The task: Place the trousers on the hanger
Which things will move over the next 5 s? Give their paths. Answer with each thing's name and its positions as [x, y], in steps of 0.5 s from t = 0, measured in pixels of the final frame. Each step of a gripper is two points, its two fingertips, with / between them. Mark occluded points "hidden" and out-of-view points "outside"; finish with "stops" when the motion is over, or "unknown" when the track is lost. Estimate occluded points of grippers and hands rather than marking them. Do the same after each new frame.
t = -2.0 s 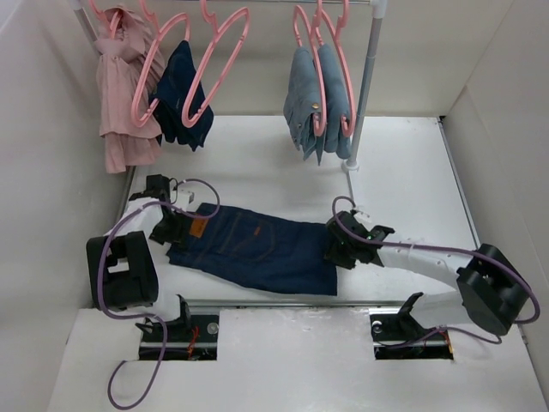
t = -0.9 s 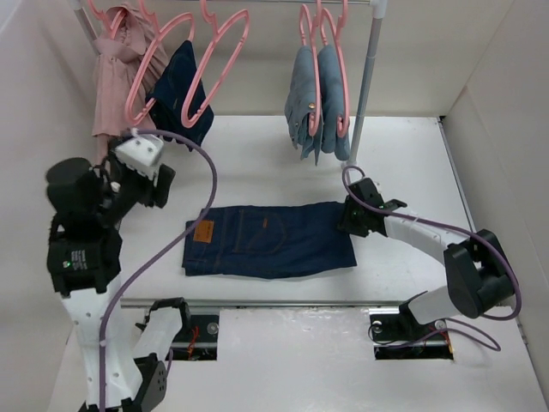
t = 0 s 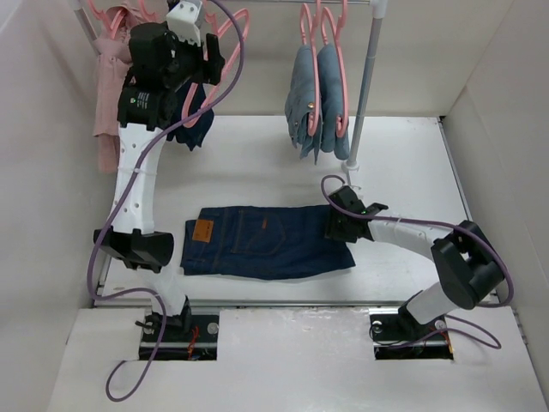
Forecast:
pink plastic hanger: [215, 62] [211, 59] [206, 69] [217, 148] [241, 218] [243, 222] [245, 223] [259, 236] [264, 239] stops
robot's left gripper: [198, 51]/[221, 59] [201, 60]/[205, 61] [195, 62]/[199, 63] [212, 181]/[215, 181] [234, 210]/[237, 210] [237, 219]/[239, 219] [230, 225]/[251, 224] [224, 205]/[251, 206] [242, 215]/[244, 215] stops
robot's right gripper: [326, 236]/[338, 238] [327, 235]/[339, 238] [327, 236]/[339, 238] [316, 237]/[337, 239] [269, 217]/[300, 222] [239, 225]/[263, 236] [250, 237]/[253, 239] [268, 250]/[272, 250] [275, 248]/[279, 248] [290, 229]/[317, 232] [337, 257]/[361, 267]

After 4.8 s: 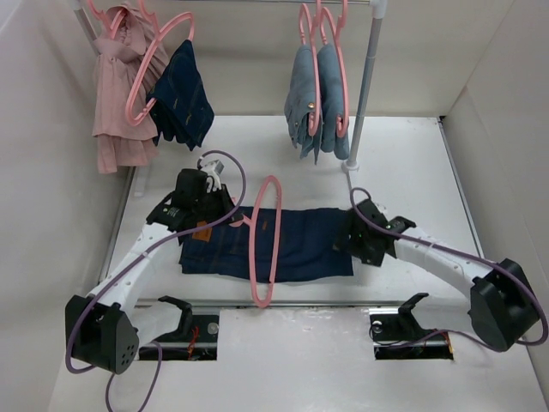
dark blue denim trousers: [267, 245] [261, 243] [250, 243] [237, 243] [232, 241] [231, 242] [231, 242] [233, 242] [237, 242] [242, 243] [244, 242]
pink plastic hanger: [262, 239] [261, 239] [257, 239] [253, 238] [252, 237] [253, 236] [254, 234] [257, 232] [266, 230] [274, 229] [279, 226]
robot's left gripper: [240, 216]/[242, 216] [239, 218]/[241, 217] [237, 219]/[239, 218] [233, 218]/[236, 217] [232, 215]/[235, 214] [233, 213]/[235, 212] [240, 209]/[242, 209] [236, 208]/[239, 208] [235, 209]/[241, 208] [222, 185]/[236, 188] [233, 221]/[253, 226]
robot's right gripper: [334, 250]/[360, 260] [335, 255]/[335, 255] [251, 238]/[251, 238] [248, 247]/[248, 247] [253, 238]/[268, 232] [262, 216]/[262, 216] [240, 222]/[240, 222] [250, 221]/[263, 221] [239, 245]/[243, 244] [266, 239]/[269, 239] [268, 239]/[271, 239]

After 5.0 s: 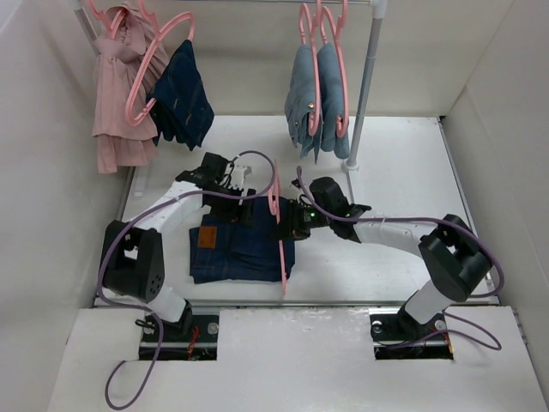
dark blue denim trousers: [244, 242] [244, 242] [245, 234] [237, 229] [238, 228] [261, 221] [276, 196] [258, 187] [256, 189] [248, 196] [232, 189]
pink plastic hanger: [279, 226] [279, 227] [290, 221] [286, 228] [291, 228] [295, 211] [285, 180] [265, 167] [253, 166] [243, 166] [236, 147]
robot's left gripper: [233, 221]/[253, 226] [240, 234]/[249, 236] [239, 208]/[241, 209] [229, 198]/[231, 199] [206, 217]/[208, 218] [203, 226]/[217, 238] [244, 177]/[256, 207] [260, 199]/[277, 224] [260, 206]/[264, 208] [246, 212]/[250, 214] [239, 184]/[242, 184]
robot's right gripper: [268, 239]/[271, 239] [269, 239]/[271, 240] [281, 238]/[284, 238] [288, 243]/[289, 243] [296, 240]/[297, 240] [289, 225]/[290, 225] [274, 194]/[275, 194] [257, 181]/[258, 181] [247, 180]/[249, 180] [223, 182]/[247, 185] [257, 177]/[281, 178]

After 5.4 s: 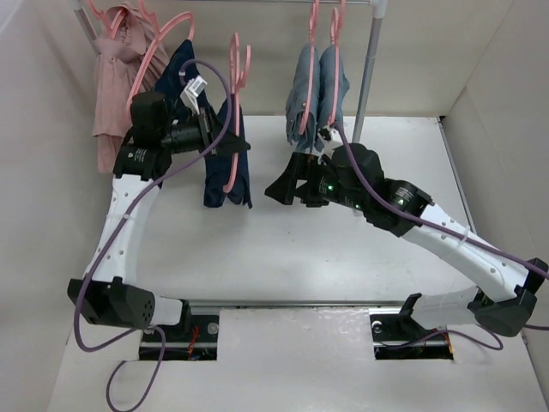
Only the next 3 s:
dark blue denim trousers: [227, 157] [236, 121] [246, 102] stops
pink plastic hanger: [235, 110] [240, 75] [242, 56] [241, 60] stops
robot's left gripper: [248, 145]/[250, 144] [259, 75]/[259, 74] [256, 78]/[257, 75] [248, 94]/[256, 84] [186, 113]/[220, 115] [149, 212]/[187, 212] [141, 217]/[176, 208]
robot's right gripper: [266, 189]/[291, 190] [271, 196]/[297, 197] [275, 197]/[301, 199] [275, 197]/[302, 199] [281, 214]/[307, 214] [340, 224]/[367, 231] [380, 208]/[403, 223]

